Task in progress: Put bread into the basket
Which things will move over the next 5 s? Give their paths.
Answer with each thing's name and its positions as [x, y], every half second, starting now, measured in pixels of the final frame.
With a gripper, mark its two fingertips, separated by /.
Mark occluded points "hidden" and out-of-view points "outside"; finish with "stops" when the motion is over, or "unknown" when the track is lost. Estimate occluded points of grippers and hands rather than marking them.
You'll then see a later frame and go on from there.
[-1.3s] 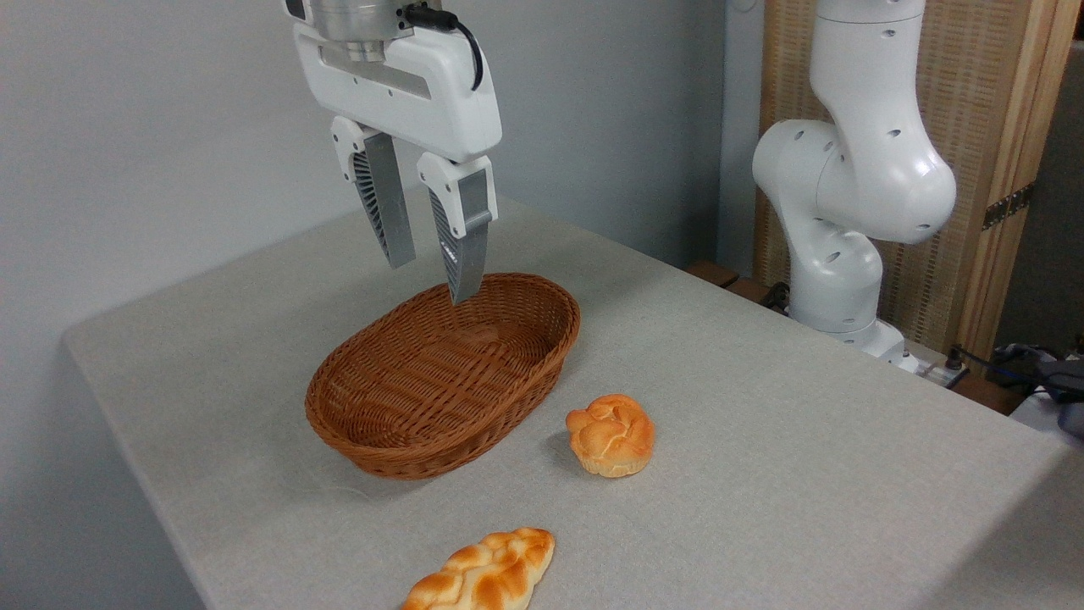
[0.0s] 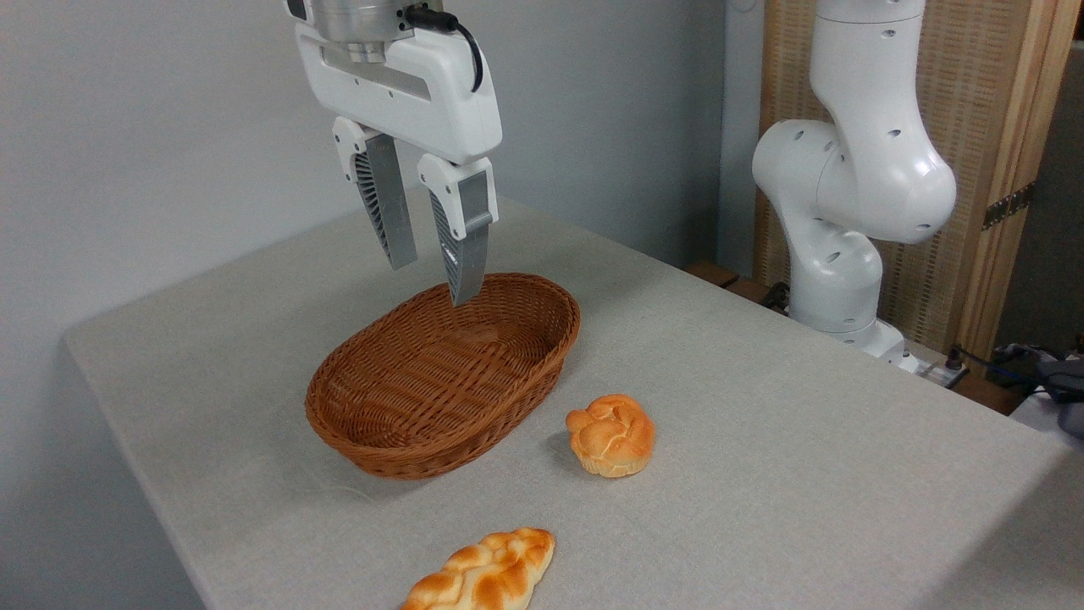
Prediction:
white gripper with gray fingers: [401, 264]/[462, 302] [402, 265]/[462, 303] [403, 267]/[462, 304] [403, 268]/[462, 305] [396, 292]/[458, 332] [379, 352]/[445, 395] [375, 432]/[446, 479] [396, 488]/[464, 539] [425, 532]/[487, 583] [444, 558]/[502, 608] [447, 560]/[505, 608]

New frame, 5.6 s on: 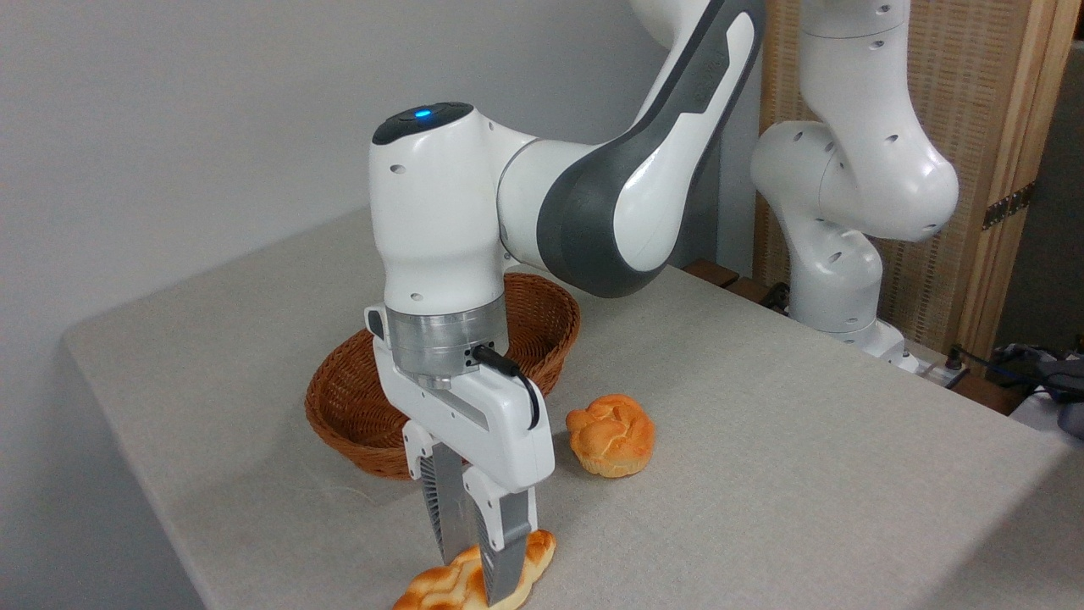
long braided bread loaf: [469, 585] [469, 584] [468, 582] [465, 581] [464, 581] [459, 571] [440, 530] [411, 462] [380, 380] [378, 366] [380, 368]
white gripper with gray fingers: [452, 561]/[498, 602] [455, 564]/[495, 597] [459, 568]/[490, 591] [462, 570]/[483, 585] [460, 569]/[480, 582] [457, 558]/[475, 570] [444, 509]/[463, 521] [419, 438]/[437, 449] [386, 362]/[402, 372] [381, 349]/[396, 360] [381, 352]/[396, 362]

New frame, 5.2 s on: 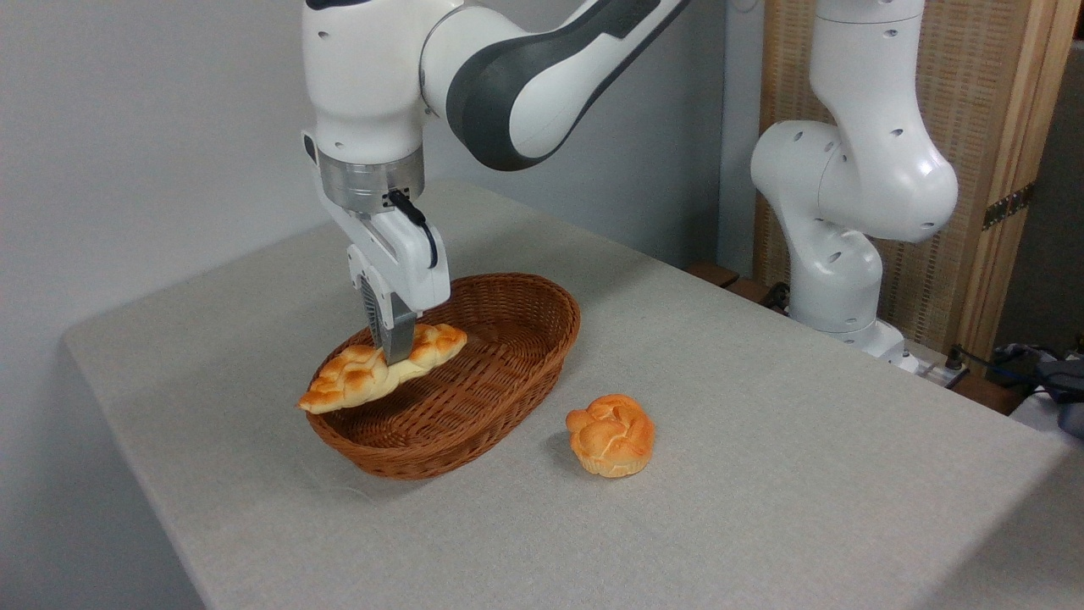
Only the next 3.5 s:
long braided bread loaf: [381, 368] [391, 388] [391, 402] stops
white gripper with gray fingers: [381, 352]/[396, 363] [379, 351]/[403, 368] [379, 351]/[401, 369] [391, 285]/[442, 324] [384, 273]/[438, 309] [379, 265]/[435, 299] stops

